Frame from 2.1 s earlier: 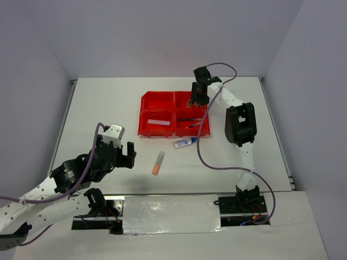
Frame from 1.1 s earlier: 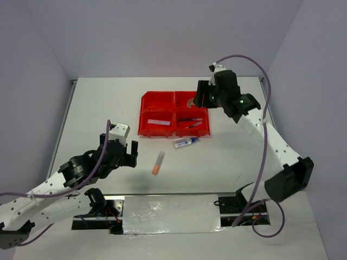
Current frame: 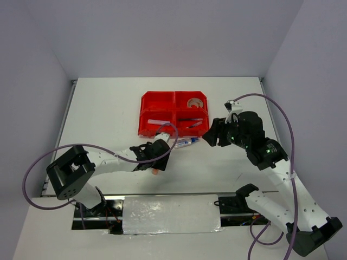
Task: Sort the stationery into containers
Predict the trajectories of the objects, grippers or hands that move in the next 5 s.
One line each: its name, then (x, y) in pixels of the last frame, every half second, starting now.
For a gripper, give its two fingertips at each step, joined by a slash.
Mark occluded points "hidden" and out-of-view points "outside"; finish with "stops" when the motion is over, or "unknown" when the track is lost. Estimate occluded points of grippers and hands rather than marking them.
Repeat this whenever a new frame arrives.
orange highlighter: (158, 163) (154, 165) hidden hidden hidden hidden hidden hidden hidden hidden (158, 128)
robot's left gripper: (152, 160)/(165, 164) (155, 167)/(160, 170) (151, 133)/(156, 137) (158, 110)/(159, 115) (161, 117)/(162, 122) (162, 118)/(163, 124) (163, 118)/(164, 123) (163, 120)/(164, 125) (160, 116)/(161, 121) (156, 109)/(160, 125) (148, 89)/(160, 103)
robot's right gripper: (202, 135)/(213, 133) (202, 137)/(212, 134) (203, 135)/(213, 132) (204, 139)/(215, 135) (207, 139)/(219, 135) stops

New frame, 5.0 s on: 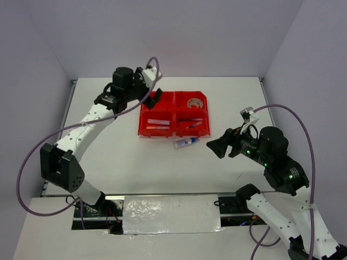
clear glue bottle with blue cap: (185, 142) (185, 142) hidden (185, 142) (185, 142) hidden hidden (193, 152) (193, 156) hidden hidden
robot's left gripper: (148, 85)/(161, 99) (177, 128)/(184, 141) (183, 137)/(187, 146) (181, 139)/(185, 147) (181, 139)/(185, 147) (179, 143)/(183, 152) (183, 152)/(187, 162) (191, 149)/(197, 159) (194, 155)/(196, 159) (189, 145)/(192, 152) (158, 83)/(160, 90)
robot's right gripper: (206, 141)/(219, 136) (206, 141)/(219, 136) (207, 143)/(219, 138) (206, 143)/(219, 138) (206, 144)/(218, 138) (206, 145)/(218, 139) (206, 145)/(218, 139) (206, 145)/(218, 139) (207, 145)/(219, 139) (220, 139)/(234, 132) (220, 138)/(233, 130)

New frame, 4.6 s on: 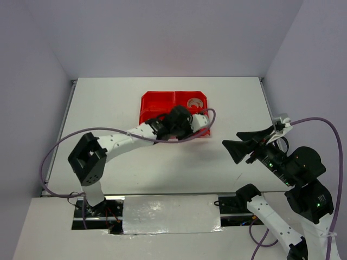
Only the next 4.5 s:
robot's left gripper: (186, 128)/(189, 135) (153, 83)/(155, 90) (159, 91)/(159, 98) (159, 94)/(159, 100) (158, 91)/(159, 100) (143, 65)/(154, 82) (86, 93)/(110, 91) (64, 138)/(87, 130) (73, 144)/(94, 137) (74, 145)/(95, 137)
robot's right gripper: (222, 138)/(236, 131) (218, 137)/(232, 130) (214, 136)/(228, 130) (213, 136)/(228, 130) (213, 136)/(227, 130) (213, 134)/(228, 129) (228, 129)/(248, 126) (234, 133)/(255, 131) (233, 134)/(254, 134) (232, 135)/(253, 135)

